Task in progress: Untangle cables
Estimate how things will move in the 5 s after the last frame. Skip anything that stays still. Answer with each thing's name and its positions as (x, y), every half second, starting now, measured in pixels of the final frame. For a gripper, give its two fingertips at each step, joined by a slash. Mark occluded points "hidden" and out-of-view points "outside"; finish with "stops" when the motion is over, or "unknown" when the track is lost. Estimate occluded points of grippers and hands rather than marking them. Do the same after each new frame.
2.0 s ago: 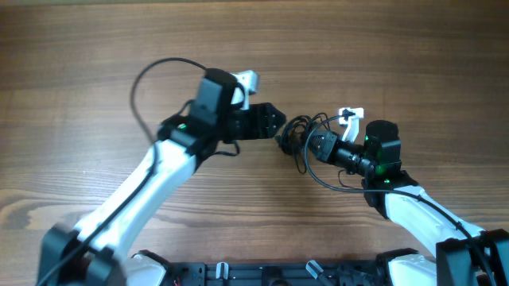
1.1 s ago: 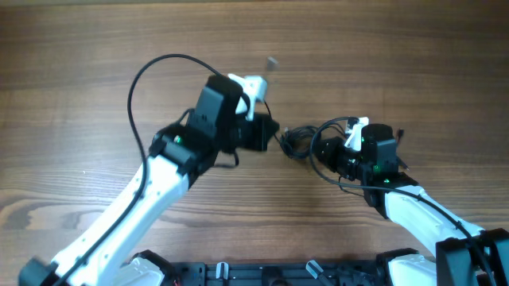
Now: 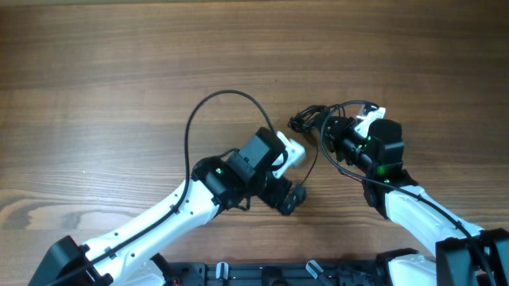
thin black cable: (307, 137) (293, 153) (293, 153) (293, 153) (292, 139) (298, 132) (299, 140) (298, 143) (293, 153) (287, 153) (286, 149)
thick black cable: (315, 124) (307, 132) (307, 133) (307, 133) (301, 130) (300, 135) (302, 142) (301, 145) (299, 155) (298, 153) (297, 148)
black cable with small plugs: (321, 127) (313, 135) (313, 135) (313, 135) (308, 134) (306, 139) (307, 145) (308, 147) (314, 154) (316, 156) (310, 153)
robot's left gripper: (275, 173)/(304, 198) (278, 147)/(298, 117) (292, 153)/(295, 135) (295, 150)/(297, 134) (287, 122)/(287, 122) (292, 136)/(293, 136) (296, 141)/(296, 141) (296, 142)/(296, 142) (279, 155)/(279, 155) (276, 156)/(276, 156) (284, 145)/(284, 145)
robot's right gripper: (316, 117)/(316, 119) (304, 131)/(305, 131) (304, 131)/(304, 132) (302, 132)/(302, 133) (308, 127)/(312, 135) (308, 140)/(308, 135) (300, 130)/(301, 128) (296, 135)/(297, 135) (342, 106)/(342, 106) (367, 110)/(367, 124) (308, 139)/(311, 148)

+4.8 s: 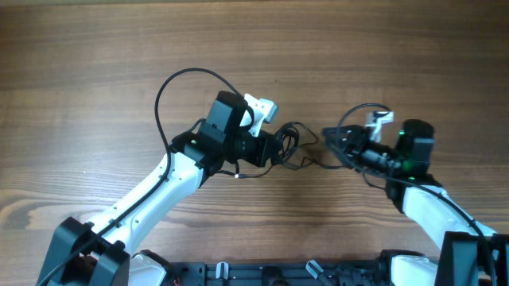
thin black cable: (283, 149) (289, 148) (269, 133) (305, 120) (321, 110) (324, 103) (314, 110) (304, 97) (302, 96) (302, 103) (309, 116)
thick black cable: (296, 148) (297, 148) (282, 146) (311, 140) (322, 134) (320, 127) (310, 133) (297, 119) (294, 120) (290, 131) (307, 140)
black cable with small plugs: (310, 154) (309, 153) (307, 153) (324, 151) (328, 148) (324, 143) (318, 145) (307, 138) (303, 141) (298, 159) (315, 159)
robot's left gripper: (281, 145)/(281, 145) (287, 145)/(287, 145) (243, 140)/(243, 140) (297, 130)/(297, 130) (310, 106)/(310, 106) (312, 116)/(313, 116) (299, 129)/(300, 129) (279, 104)/(280, 104) (283, 96)/(283, 96) (273, 113)/(282, 109) (276, 121)/(296, 119)
robot's right gripper: (323, 132)/(325, 140) (307, 143)/(309, 148) (345, 122)/(345, 122) (352, 121)/(353, 137) (330, 126)/(336, 136) (326, 123)/(331, 126) (323, 142)/(326, 123) (332, 122)/(341, 125) (296, 146)/(307, 127) (310, 125)/(310, 125) (333, 119)/(333, 119)

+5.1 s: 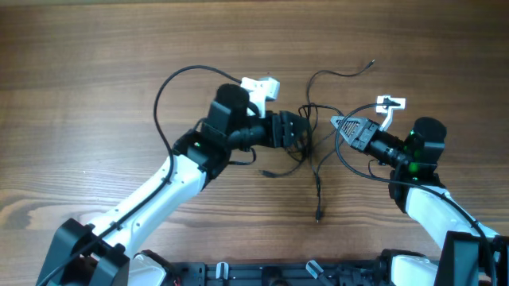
thin black cable: (310, 119) (309, 120) (309, 121) (263, 122) (217, 123) (225, 129) (208, 135) stops
thick black cable: (310, 141) (310, 141) (310, 141) (300, 137) (290, 132) (283, 130) stops
black cable with small plugs: (318, 159) (318, 159) (318, 159) (327, 154) (337, 150) (329, 148) (317, 153) (317, 151) (319, 152) stops
robot's left gripper: (291, 120)/(309, 123) (300, 122)/(319, 124) (316, 128)/(316, 128) (160, 78)/(160, 78) (101, 105)/(101, 105) (204, 91)/(205, 91) (134, 137)/(156, 102) (162, 146)/(181, 112) (168, 148)/(186, 114) (173, 148)/(191, 114) (186, 148)/(206, 117)
robot's right gripper: (333, 119)/(333, 119) (333, 119)/(333, 119) (333, 119)/(333, 119) (417, 123)/(417, 123) (413, 120)/(413, 122) (339, 110)/(349, 123) (323, 120)/(342, 137) (319, 115)/(341, 130) (334, 114)/(362, 130) (341, 98)/(367, 118) (317, 108)/(336, 134)

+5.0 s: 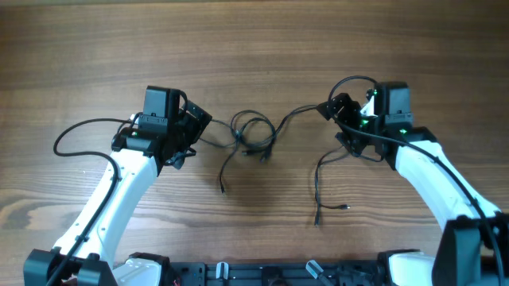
thin black cable: (205, 135) (205, 135) (205, 135) (200, 135) (197, 135) (186, 131) (175, 127) (166, 124) (173, 124) (179, 124) (183, 124)
thick black cable: (282, 130) (282, 130) (282, 130) (282, 130) (283, 130) (292, 129) (302, 128) (310, 127) (308, 127) stops
black cable with small plugs: (321, 154) (321, 154) (321, 154) (321, 154) (323, 154) (334, 155) (345, 156) (354, 156) (352, 150) (349, 144) (347, 140)
robot's left gripper: (186, 148)/(206, 117) (186, 147)/(206, 115) (187, 147)/(207, 115) (214, 156)/(227, 128) (228, 147)/(230, 131) (232, 141)/(233, 141) (170, 95)/(170, 95) (97, 105)/(97, 105) (198, 125)/(200, 123) (219, 132)/(248, 118) (211, 108)/(244, 120)
robot's right gripper: (319, 107)/(338, 133) (286, 115)/(305, 136) (274, 120)/(283, 128) (279, 122)/(279, 122) (279, 122)/(280, 123) (279, 126)/(280, 126) (344, 114)/(344, 114) (354, 95)/(358, 97) (321, 110)/(351, 127) (321, 118)/(351, 136) (321, 118)/(351, 136)

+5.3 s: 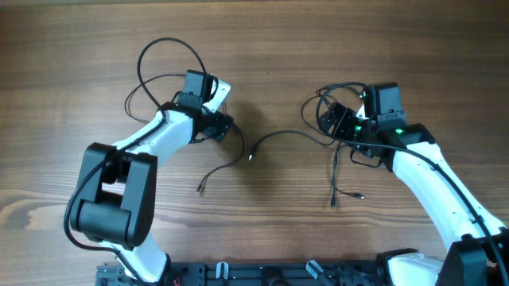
thin black cable: (183, 124) (196, 138) (218, 164) (219, 172) (208, 164) (208, 163) (216, 168) (218, 168) (208, 163) (204, 160) (205, 159)
robot's left gripper: (194, 107)/(224, 125) (200, 149)/(228, 163) (227, 174)/(254, 186) (225, 157)/(254, 158) (209, 161)/(234, 151) (213, 170)/(238, 163) (218, 173)/(247, 179) (216, 137)/(247, 154) (218, 156)/(248, 173) (224, 170)/(251, 191) (225, 168)/(251, 192)
robot's right gripper: (321, 119)/(351, 136) (321, 119)/(351, 137) (319, 128)/(347, 145) (278, 172)/(290, 181) (251, 182)/(251, 182) (245, 155)/(249, 159) (265, 128)/(287, 142) (278, 140)/(304, 154) (305, 139)/(331, 158) stops

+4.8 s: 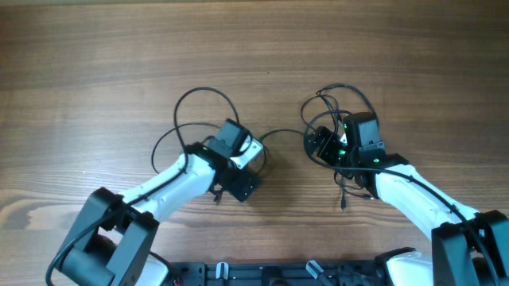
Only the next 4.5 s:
thin black cable: (204, 159) (207, 159) (209, 140) (162, 98) (70, 51) (33, 61) (30, 90) (41, 96) (46, 95) (46, 95)
robot's left gripper: (223, 167)/(250, 190) (230, 175)/(249, 191) (224, 174)/(225, 174) (173, 113)/(174, 113) (83, 55)/(83, 55) (50, 42)/(50, 42) (37, 90)/(66, 69) (97, 112)/(95, 77) (181, 82)/(202, 62) (218, 74)/(246, 64)
robot's right gripper: (306, 139)/(332, 157) (308, 138)/(334, 157) (308, 139)/(334, 158) (308, 140)/(334, 158) (308, 140)/(334, 158) (308, 138)/(334, 156) (309, 136)/(334, 156) (310, 135)/(333, 157) (310, 135)/(333, 157) (335, 112)/(356, 134)

